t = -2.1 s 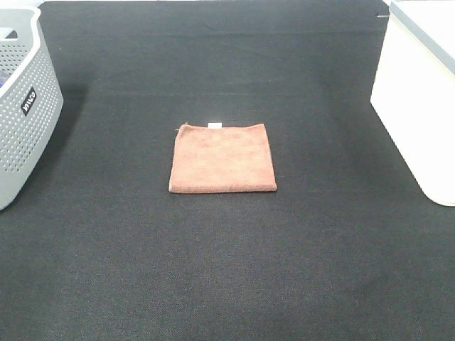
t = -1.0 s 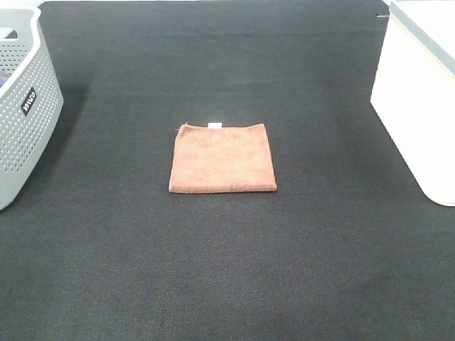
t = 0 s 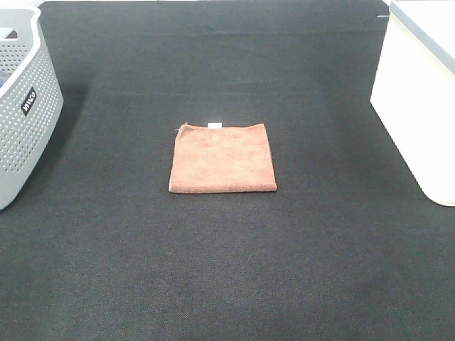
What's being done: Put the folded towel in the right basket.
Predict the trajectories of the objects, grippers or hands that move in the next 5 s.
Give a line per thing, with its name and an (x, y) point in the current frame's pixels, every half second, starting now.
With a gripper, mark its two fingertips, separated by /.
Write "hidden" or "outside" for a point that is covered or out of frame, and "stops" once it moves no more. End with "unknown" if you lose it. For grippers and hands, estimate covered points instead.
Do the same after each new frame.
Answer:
black robot gripper: outside outside outside outside outside outside outside (373, 9)/(427, 9) (333, 56)/(381, 54) (293, 102)/(334, 104) (264, 137)/(299, 148)

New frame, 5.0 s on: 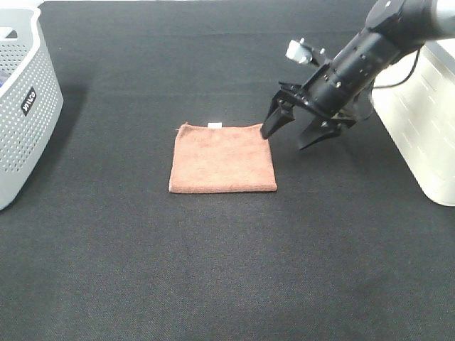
folded orange towel: (223, 158) (223, 158) (223, 158) (229, 151) (250, 133) (304, 63) (372, 18) hidden hidden hidden hidden
black robot gripper: (264, 137)/(299, 148) (252, 143)/(286, 154) (250, 148)/(274, 158) (257, 133)/(269, 137) (271, 103)/(275, 103) (316, 24)/(319, 23) outside outside outside outside outside

